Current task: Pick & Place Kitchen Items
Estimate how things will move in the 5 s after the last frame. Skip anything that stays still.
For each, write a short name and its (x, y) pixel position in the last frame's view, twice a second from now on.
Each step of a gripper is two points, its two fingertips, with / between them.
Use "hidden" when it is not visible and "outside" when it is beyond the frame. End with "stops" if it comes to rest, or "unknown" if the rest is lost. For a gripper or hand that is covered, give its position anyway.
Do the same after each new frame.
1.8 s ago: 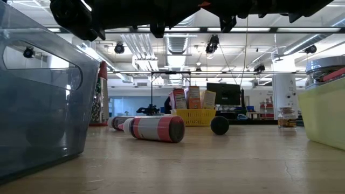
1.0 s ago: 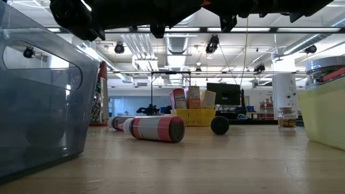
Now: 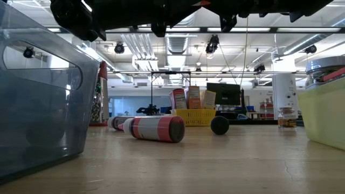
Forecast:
small orange item: (203, 3) (202, 3) (204, 2) (203, 1) (190, 4) (172, 9) hidden hidden hidden hidden hidden
robot's left gripper: (201, 2)/outside (201, 1)/outside outside (201, 0)/outside (192, 6)/(192, 1) (158, 4)/outside outside outside outside outside outside
robot's right gripper: (201, 0)/(200, 4) (201, 0)/(200, 4) (201, 0)/(200, 4) outside/(201, 8) (251, 13)/(244, 25) (269, 22)/(263, 30) (281, 16)/(276, 23) (268, 23)/(267, 26) (267, 25)/(267, 26) stops

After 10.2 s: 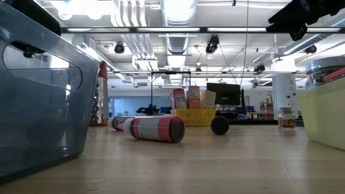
robot's left gripper: outside outside outside outside outside (158, 24)/(155, 22) (143, 66)/(140, 65) (141, 69)/(139, 68) (148, 76)/(140, 73) (144, 86)/(123, 83) (142, 113)/(120, 112)

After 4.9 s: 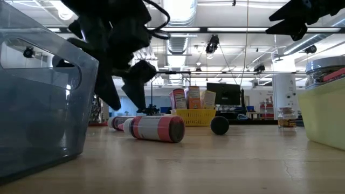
robot's left gripper: (142, 107)/(120, 106) (147, 113)/(127, 113) (161, 106)/(143, 106) (179, 119)/(162, 120) (179, 127)/(166, 126) (182, 126)/(166, 127) (181, 97)/(166, 99) (185, 114)/(167, 119) (180, 125)/(166, 131) (175, 133)/(163, 139) (173, 134)/(165, 138)

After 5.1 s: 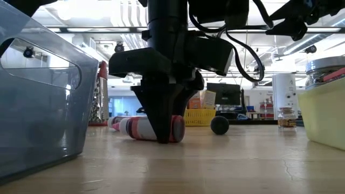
red and white squeeze bottle: (152, 128) (193, 50) (189, 13) (171, 50) (144, 111) (141, 127) (140, 127) (140, 127) (141, 127) (171, 88) (196, 59)
robot's left gripper: (173, 132)/(165, 136) (215, 46)/(213, 41) outside (192, 38)/(194, 29) (165, 114)/(163, 115) (163, 137)/(159, 138) (141, 125)/(129, 125) (129, 138)/(116, 140) (130, 135)/(123, 137) (159, 95)/(155, 92) (189, 56)/(189, 49)
robot's right gripper: (269, 20)/(266, 33) (269, 21)/(266, 32) (268, 21)/(265, 30) (258, 26)/(256, 37) (249, 30)/(248, 39) (250, 30)/(248, 39) (250, 29)/(248, 40) (250, 30)/(249, 39) (252, 36)/(250, 45) (250, 38)/(245, 50) (250, 29)/(239, 42)

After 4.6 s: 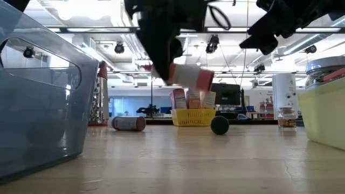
red and white squeeze bottle: (181, 75) (201, 53) (221, 31) (231, 21) (235, 17) (239, 13) (240, 7) hidden hidden hidden hidden
robot's left gripper: (168, 83)/(165, 79) (195, 48)/(196, 41) (209, 40)/(213, 33) (220, 34)/(225, 26) (227, 28)/(233, 19) (230, 23)/(236, 10) (191, 7)/outside outside outside outside outside
robot's right gripper: (247, 33)/(240, 46) (250, 24)/(238, 39) (247, 13)/(232, 31) (243, 8)/(231, 23) (240, 9)/(232, 19) (240, 6)/(232, 16) (241, 6)/(234, 15) outside outside outside outside

